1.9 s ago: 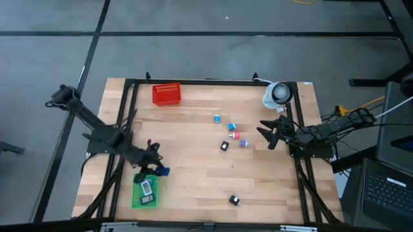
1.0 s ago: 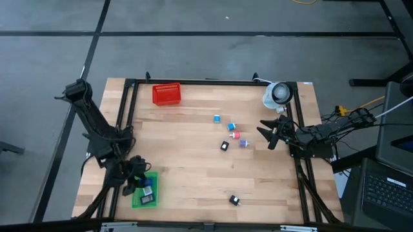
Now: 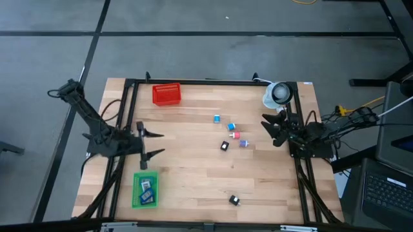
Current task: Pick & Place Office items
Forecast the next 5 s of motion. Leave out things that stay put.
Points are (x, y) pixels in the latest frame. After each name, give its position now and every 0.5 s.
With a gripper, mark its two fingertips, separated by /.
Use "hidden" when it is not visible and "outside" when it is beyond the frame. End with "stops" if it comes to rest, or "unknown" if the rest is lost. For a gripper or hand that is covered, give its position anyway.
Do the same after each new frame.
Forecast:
purple thread spool: (244, 143) (244, 143) (244, 143) (244, 144) (241, 146) (239, 148) (214, 124) (193, 105) (176, 95) (172, 86) (173, 85)
robot's left gripper: (164, 136)/(166, 149) (182, 131)/(182, 142) (194, 132)/(194, 141) (197, 133)/(196, 143) (197, 134)/(196, 144) (196, 131)/(196, 141) (185, 122)/(185, 132) (171, 118)/(171, 128) stops
robot's right gripper: (261, 122)/(262, 116) (244, 137)/(247, 129) (244, 145)/(247, 137) (243, 148)/(245, 140) (240, 147)/(242, 140) (236, 151)/(237, 146) (210, 123)/(211, 117) (183, 105)/(184, 100) (167, 99)/(168, 95) (170, 87)/(172, 83) (170, 88)/(172, 84)

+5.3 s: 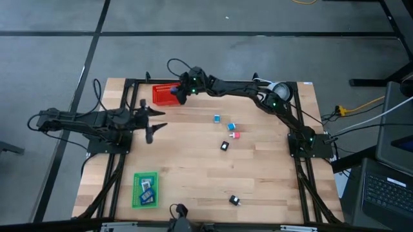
purple thread spool: (174, 90) (173, 108) (172, 121) (171, 119) (170, 123) (169, 124) (168, 125) (163, 117) (154, 97) (163, 88) hidden
robot's left gripper: (166, 114)/(168, 123) (164, 112)/(166, 121) (166, 114)/(167, 123) (168, 115)/(169, 125) (171, 118)/(171, 128) (172, 121)/(172, 127) (171, 122)/(171, 127) (163, 114)/(164, 119) (152, 95)/(155, 100) (160, 86)/(162, 91) (165, 87)/(167, 91)
robot's right gripper: (171, 93)/(173, 90) (168, 103)/(168, 100) (171, 127)/(168, 125) (170, 123)/(168, 121) (169, 126)/(167, 124) (169, 127)/(167, 125) (169, 128)/(166, 125) (168, 116)/(165, 110) (168, 115)/(166, 110) (166, 123)/(163, 118) (167, 132)/(163, 126)

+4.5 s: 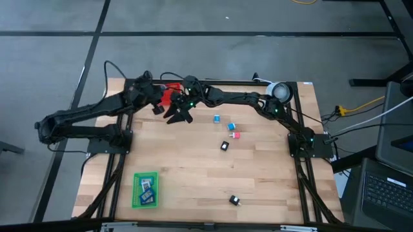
red plastic basket: (166, 94) (166, 94) (166, 94) (166, 96) (168, 104) (176, 113) (179, 117) stops
robot's left gripper: (160, 86)/(162, 91) (165, 87)/(167, 91) (165, 89)/(168, 94) (169, 98)/(171, 102) (177, 106)/(178, 110) (184, 116)/(184, 120) (186, 118)/(187, 123) (186, 108)/(188, 118) (191, 91)/(194, 101) (166, 94)/(169, 105) (159, 112)/(160, 123)
robot's right gripper: (166, 123)/(163, 118) (167, 132)/(163, 126) (168, 140)/(163, 135) (168, 140)/(162, 134) (168, 140)/(162, 134) (169, 141)/(162, 135) (169, 143)/(162, 137) (171, 142)/(162, 136) (186, 141)/(173, 133) (208, 160)/(198, 149) (230, 153)/(232, 142)

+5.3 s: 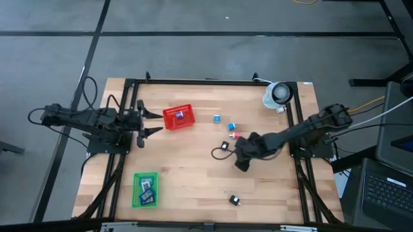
pink thread spool: (235, 135) (235, 135) hidden (235, 135) (235, 135) hidden hidden (235, 135) (229, 131) (221, 126) (206, 115)
robot's left gripper: (164, 117)/(164, 127) (171, 116)/(174, 124) (179, 122)/(181, 131) (181, 123)/(183, 133) stops
robot's right gripper: (238, 157)/(243, 148) (226, 144)/(233, 139) (224, 130)/(231, 124) (236, 136)/(239, 126) (237, 138)/(239, 128) (235, 141)/(237, 131) (235, 135)/(236, 131) (234, 140)/(235, 132) (232, 140)/(233, 136) (222, 135)/(222, 131) (202, 112)/(203, 108)

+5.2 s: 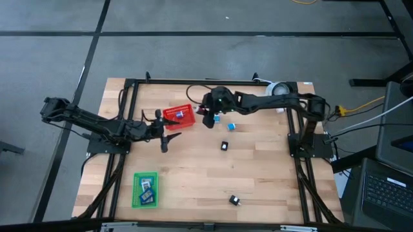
pink thread spool: (198, 110) (187, 108) (184, 113) (177, 116) (174, 118) stops
robot's right gripper: (197, 112)/(198, 108) (185, 111)/(186, 107) (181, 119)/(184, 112) (199, 118)/(201, 110) (216, 122)/(219, 113) (211, 116)/(218, 110) (211, 118)/(220, 114) (211, 121)/(220, 118) (212, 118)/(218, 116) (204, 117)/(208, 115) (188, 108)/(192, 106)

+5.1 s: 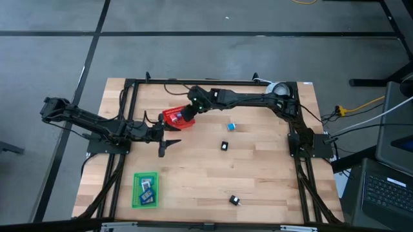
blue thread spool: (231, 126) (231, 126) (231, 126) (231, 126) hidden hidden (231, 126) hidden hidden (189, 112) (188, 111)
robot's right gripper: (186, 111)/(190, 108) (182, 115)/(188, 110) (193, 117)/(198, 108) (225, 123)/(225, 113) (233, 129)/(232, 119) (231, 130)/(230, 121) (232, 134)/(231, 125) (232, 132)/(232, 128) (222, 117)/(223, 112) (193, 112)/(194, 108) (186, 116)/(187, 112)

